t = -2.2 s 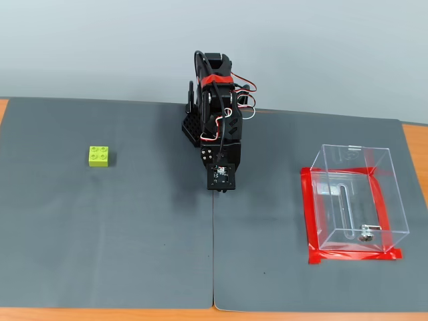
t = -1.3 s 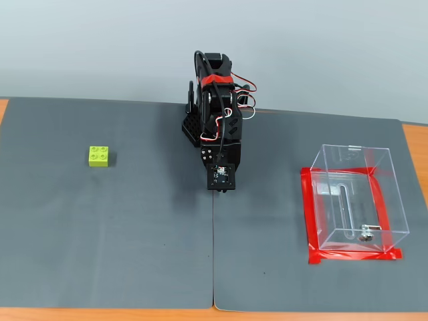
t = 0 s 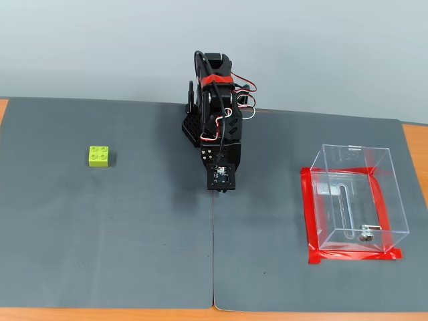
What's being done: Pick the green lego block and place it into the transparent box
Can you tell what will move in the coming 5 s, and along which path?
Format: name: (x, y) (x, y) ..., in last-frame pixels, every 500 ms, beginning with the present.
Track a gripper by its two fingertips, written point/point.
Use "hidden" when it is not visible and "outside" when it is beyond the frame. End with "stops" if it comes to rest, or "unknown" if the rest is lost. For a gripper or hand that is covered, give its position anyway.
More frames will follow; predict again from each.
gripper: (220, 192)/(220, 192) (220, 192)/(220, 192) (222, 192)/(222, 192) (178, 187)/(177, 187) (109, 135)/(109, 135) (91, 126)/(91, 126) (94, 143)/(94, 143) (93, 155)/(90, 140) (101, 162)/(97, 143) (95, 166)/(92, 148) (98, 168)/(94, 149)

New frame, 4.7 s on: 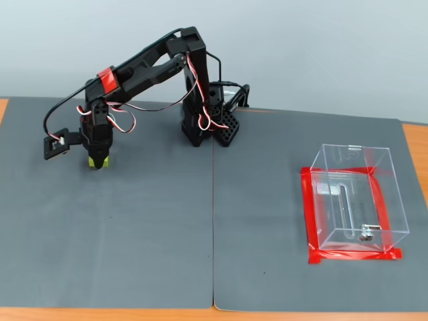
green lego block: (98, 156) (98, 154) (99, 154) (88, 143) (72, 143) (116, 178) (250, 210) (335, 185) (369, 158) (367, 167) (362, 178)
gripper: (98, 168)/(94, 149) (97, 165)/(94, 146) (98, 164)/(97, 155) (90, 158)/(89, 150) (60, 140)/(57, 131) (114, 200)/(102, 193) (268, 221)/(253, 222) (350, 185)/(340, 192) (376, 159)/(370, 167) (375, 164)/(370, 172) (372, 168)/(367, 177)

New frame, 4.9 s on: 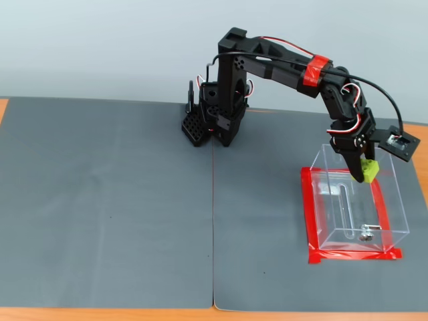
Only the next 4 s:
green lego block: (366, 171) (347, 207) (351, 207) (355, 206) stops
gripper: (372, 168)/(367, 176) (372, 168)/(366, 179) (372, 164)/(372, 164) (322, 168)/(322, 168) (254, 173)/(253, 173) (225, 180)/(224, 180) (221, 204)/(220, 204) (219, 198)/(219, 198) (220, 188)/(220, 188)

